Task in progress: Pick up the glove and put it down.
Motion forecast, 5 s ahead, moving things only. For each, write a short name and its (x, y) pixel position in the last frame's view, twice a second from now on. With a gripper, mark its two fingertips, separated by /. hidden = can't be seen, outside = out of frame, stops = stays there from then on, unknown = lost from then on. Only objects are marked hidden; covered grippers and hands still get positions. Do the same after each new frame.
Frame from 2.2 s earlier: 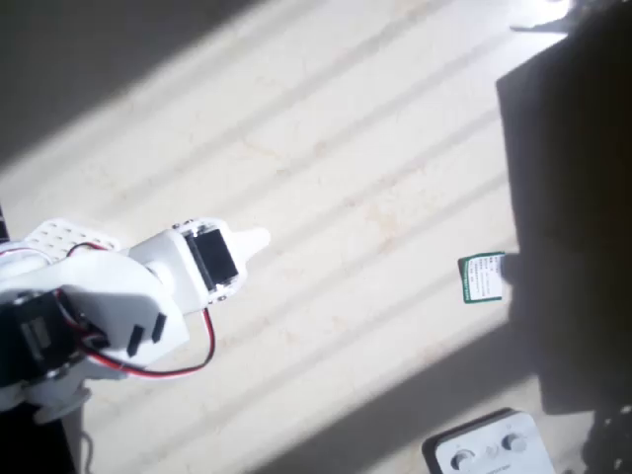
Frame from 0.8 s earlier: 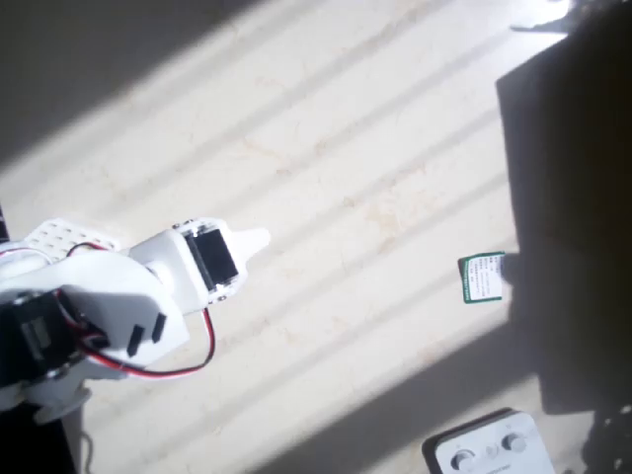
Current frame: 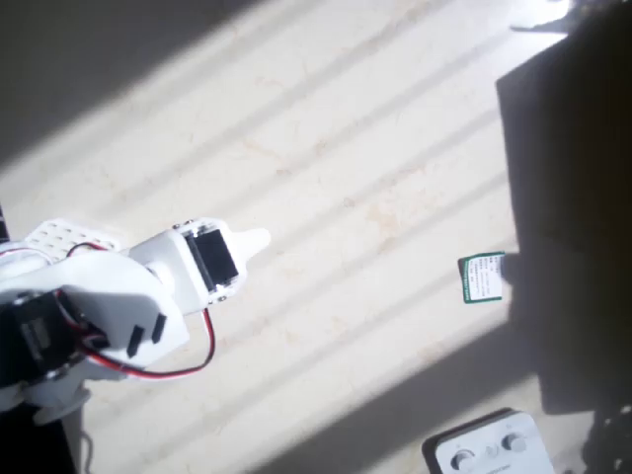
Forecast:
gripper: (258, 239)/(258, 239) (273, 239)/(273, 239) (365, 205)/(365, 205) outside outside outside outside outside outside outside outside

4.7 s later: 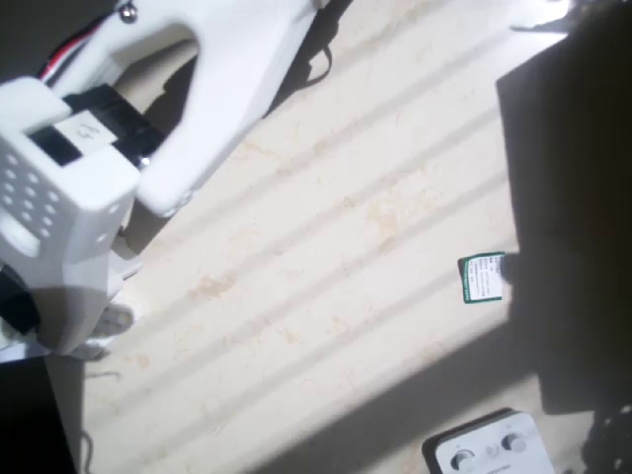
white knit work glove: hidden hidden (585, 255) (535, 300) (517, 317) (519, 317) hidden hidden (522, 317) stops
gripper: outside (583, 23)/(589, 19) (561, 278)/(567, 277) (498, 339)/(503, 338) (486, 326)/(490, 326) (487, 326)/(512, 323) (518, 342)/(586, 336) (513, 174)/(585, 139) (508, 145)/(567, 118) (506, 146)/(508, 145) (506, 146)/(507, 146)

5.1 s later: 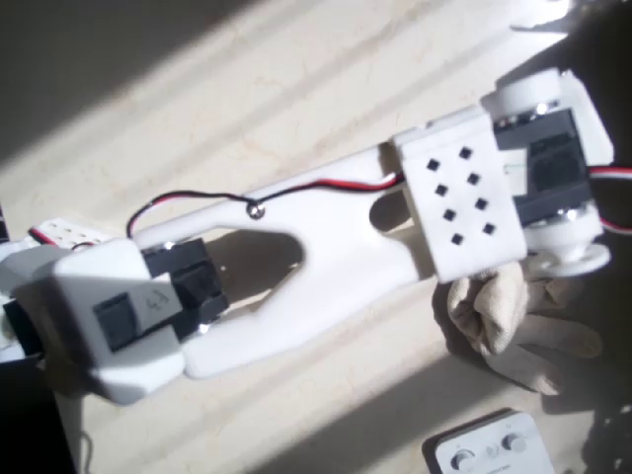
gripper: (506, 146)/(507, 146) (525, 145)/(525, 145) (538, 188)/(538, 188) (380, 225)/(380, 225) (337, 234)/(337, 234) (324, 232)/(324, 232) (322, 231)/(322, 231) (282, 239)/(282, 239) (255, 246)/(255, 245) stops

